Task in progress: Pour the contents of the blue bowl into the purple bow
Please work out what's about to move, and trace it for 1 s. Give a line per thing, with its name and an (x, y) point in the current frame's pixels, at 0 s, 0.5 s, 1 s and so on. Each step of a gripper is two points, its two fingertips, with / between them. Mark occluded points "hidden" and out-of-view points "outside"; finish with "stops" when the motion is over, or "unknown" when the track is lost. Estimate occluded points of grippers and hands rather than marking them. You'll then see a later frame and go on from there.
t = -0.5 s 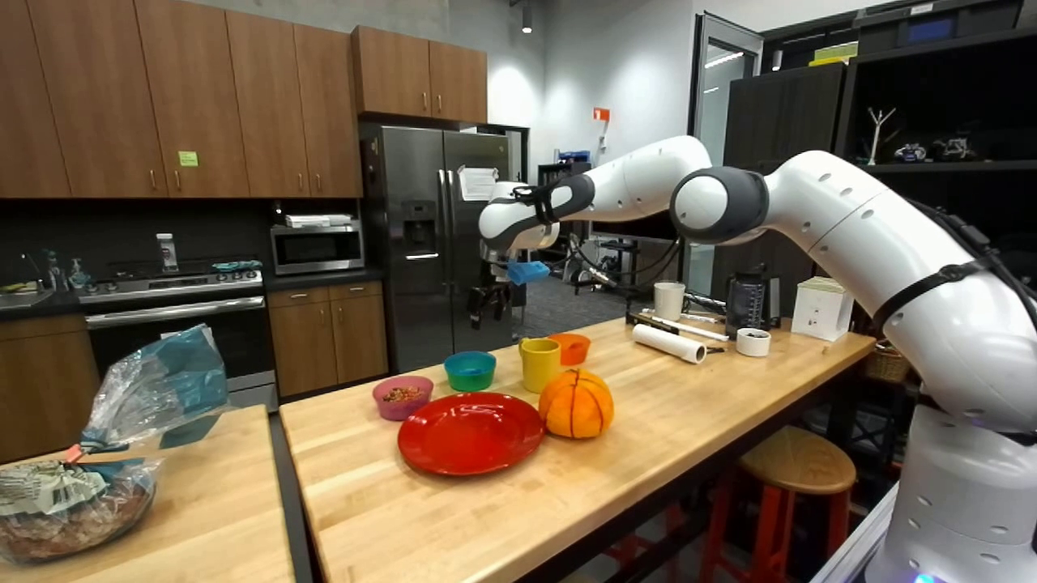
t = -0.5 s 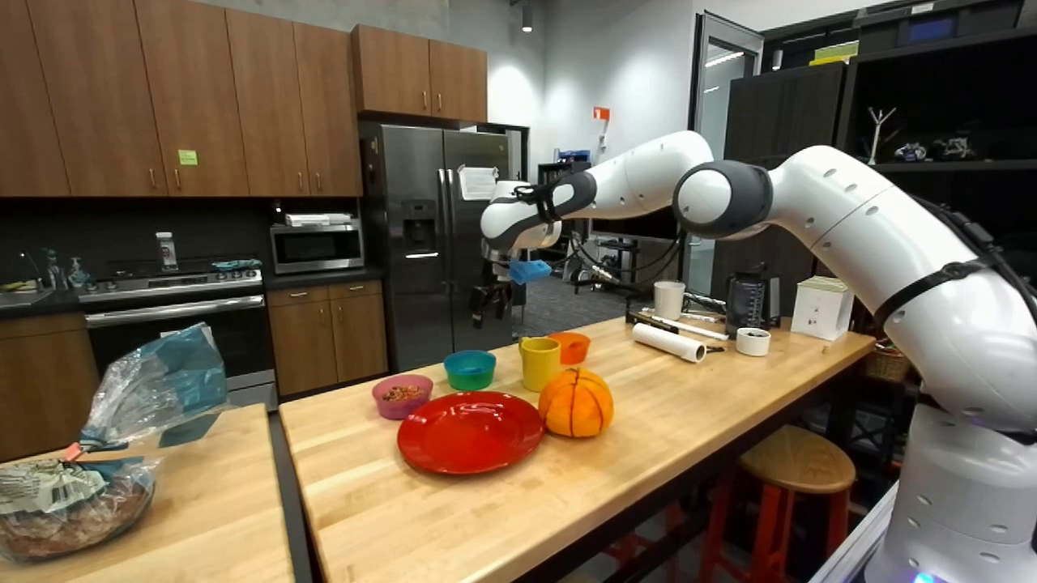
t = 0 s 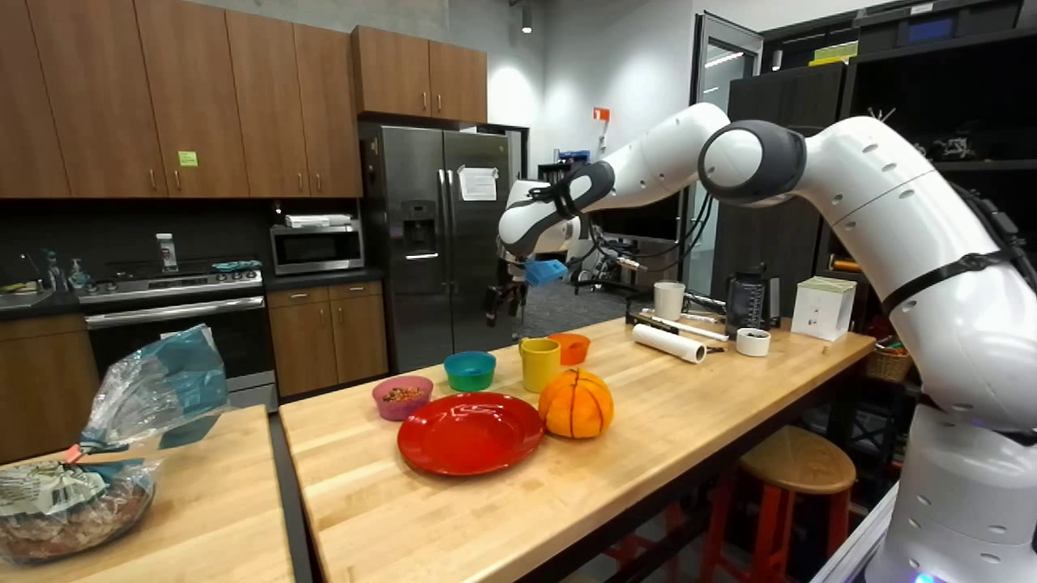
gripper: (511, 315)/(492, 325) (533, 318)/(513, 329) (559, 317)/(537, 328)

